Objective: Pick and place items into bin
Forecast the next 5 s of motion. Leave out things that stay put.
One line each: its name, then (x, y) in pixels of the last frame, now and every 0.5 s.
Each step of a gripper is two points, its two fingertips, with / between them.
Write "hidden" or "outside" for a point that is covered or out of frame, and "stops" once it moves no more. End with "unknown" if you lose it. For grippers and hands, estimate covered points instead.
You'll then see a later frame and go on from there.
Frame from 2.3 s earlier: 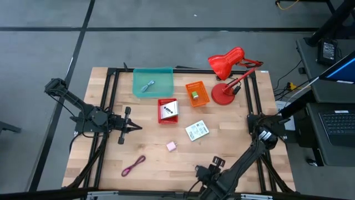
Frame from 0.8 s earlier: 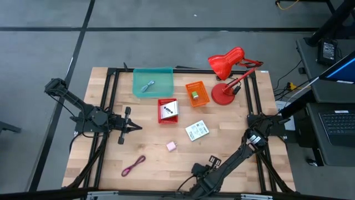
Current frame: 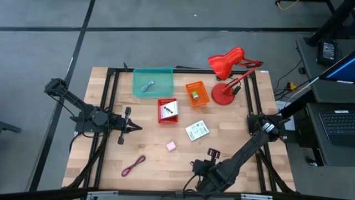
black coiled cable: (196, 166) (185, 170) (186, 169) (183, 159) (178, 147) (174, 136) (171, 131) (172, 133) (173, 134) (173, 134) (169, 133)
robot's left gripper: (142, 129)/(142, 129) (142, 129)/(142, 129) (142, 129)/(142, 129) (142, 132)/(142, 133) (144, 123)/(143, 130) (146, 120)/(146, 128) (154, 119)/(153, 127) (166, 125)/(166, 132) (172, 130)/(170, 138) (172, 132)/(172, 132) (169, 129)/(169, 130)
robot's right gripper: (203, 167)/(203, 166) (188, 171)/(189, 170) (186, 167)/(186, 166) (185, 157)/(186, 156) (179, 144)/(179, 143) (173, 134)/(172, 133) (169, 131)/(168, 130) (169, 131)/(168, 131) (169, 133)/(169, 132) (169, 134)/(169, 133) (169, 135)/(168, 130)

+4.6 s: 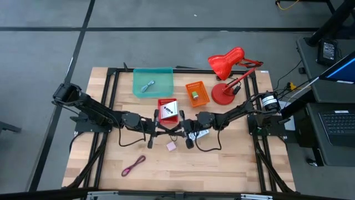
black coiled cable: (173, 134) (168, 132) (160, 128) (155, 122) (151, 114) (149, 101) (152, 92) (154, 83) (156, 75) (158, 76) (159, 77)
robot's left gripper: (172, 132)/(172, 132) (169, 129)/(168, 129) (159, 124)/(159, 125) (152, 119)/(152, 119) (148, 109)/(149, 110) (144, 97)/(145, 98) (148, 90)/(148, 91) (155, 81)/(155, 81) (155, 79)/(156, 79) (156, 82)/(156, 82) (158, 78)/(159, 81)
robot's right gripper: (169, 134)/(169, 132) (169, 135)/(168, 129) (173, 133)/(173, 126) (176, 135)/(176, 134) (185, 132)/(185, 132) (186, 126)/(186, 126) stops

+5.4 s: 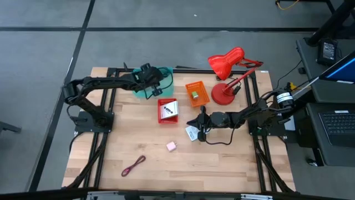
robot's left gripper: (157, 76)/(159, 79) (154, 83)/(155, 84) (154, 103)/(154, 103) (154, 120)/(154, 120) (152, 129)/(152, 129) (151, 139)/(151, 139) (142, 149)/(142, 149) (136, 159)/(136, 159) (133, 159)/(135, 163) (132, 161)/(134, 167) (133, 161)/(134, 166)
robot's right gripper: (187, 123)/(187, 123) (187, 125)/(187, 125) (187, 129)/(187, 129) (186, 129)/(186, 129) (186, 129)/(186, 129) (187, 130)/(187, 130) (187, 130)/(187, 130) (188, 131)/(188, 131) (189, 137)/(189, 137) stops

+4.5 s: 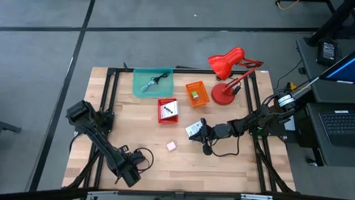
pink coiled cable: (134, 166) hidden hidden (142, 158) (150, 151) (156, 147) (157, 140) (156, 129) (157, 116) (156, 102) (153, 90)
robot's left gripper: (132, 161)/(134, 167) (133, 161)/(134, 166) (133, 164)/(133, 164) (140, 155)/(140, 156) (150, 151)/(150, 151) (161, 151)/(161, 151) (160, 139)/(160, 140) (160, 129)/(160, 129) (162, 117)/(162, 117) (159, 102)/(159, 102) (155, 88)/(155, 88)
robot's right gripper: (189, 139)/(189, 139) (189, 138)/(189, 138) (189, 138)/(189, 138) (188, 139)/(188, 139) (188, 142)/(188, 142) (190, 148)/(190, 148) (191, 149)/(191, 149) (190, 146)/(190, 146) (186, 135)/(186, 135) (183, 130)/(183, 130) (181, 125)/(181, 125)

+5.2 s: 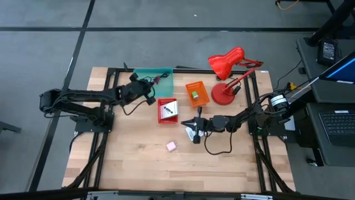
robot's left gripper: (153, 83)/(153, 83) (151, 81)/(151, 81) (150, 80)/(151, 82) (154, 79)/(156, 82) (164, 94)/(164, 95) (170, 116)/(170, 116) (177, 129)/(177, 129) (181, 131)/(181, 131) stops
robot's right gripper: (181, 123)/(181, 123) (181, 123)/(181, 123) (181, 123)/(181, 123) (182, 124)/(182, 124) (183, 127)/(183, 127) (186, 131)/(186, 131) (202, 130)/(202, 130) (211, 133)/(211, 133) (209, 135)/(209, 135) (207, 132)/(207, 132) (208, 132)/(208, 132)

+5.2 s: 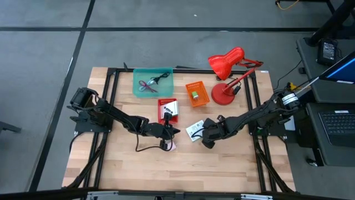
robot's left gripper: (180, 131)/(180, 131) (180, 128)/(180, 129) (180, 129)/(179, 133) (181, 128)/(179, 134) (181, 127)/(178, 132) (182, 128)/(179, 131) (183, 128)/(180, 131) (183, 127)/(179, 130) (185, 127)/(182, 130) stops
robot's right gripper: (209, 132)/(209, 132) (208, 132)/(208, 132) (208, 133)/(208, 133) (208, 133)/(208, 133) (207, 133)/(207, 133) (206, 134)/(206, 134) (205, 134)/(205, 134) (205, 134)/(205, 134) (204, 135)/(204, 135) stops

